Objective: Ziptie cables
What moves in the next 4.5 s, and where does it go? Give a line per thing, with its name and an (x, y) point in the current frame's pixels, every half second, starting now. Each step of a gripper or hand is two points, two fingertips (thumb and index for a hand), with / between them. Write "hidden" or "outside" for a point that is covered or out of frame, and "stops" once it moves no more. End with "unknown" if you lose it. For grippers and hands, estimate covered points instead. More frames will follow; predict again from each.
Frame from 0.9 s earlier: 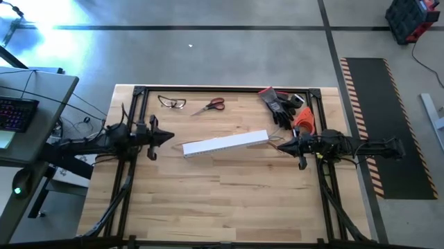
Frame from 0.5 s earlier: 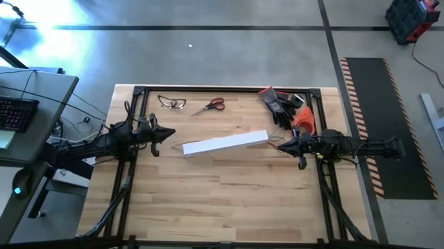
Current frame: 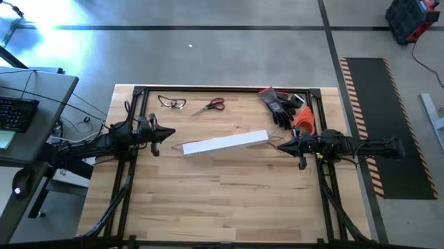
human hand: outside outside outside outside outside outside outside outside (6, 182)/(15, 182) (15, 172)/(26, 169)
robot's left gripper: (176, 131)/(176, 131) (176, 138)/(176, 138) (176, 139)/(176, 139) (176, 139)/(176, 139) (176, 139)/(176, 139) (176, 140)/(176, 140) (175, 146)/(175, 146) stops

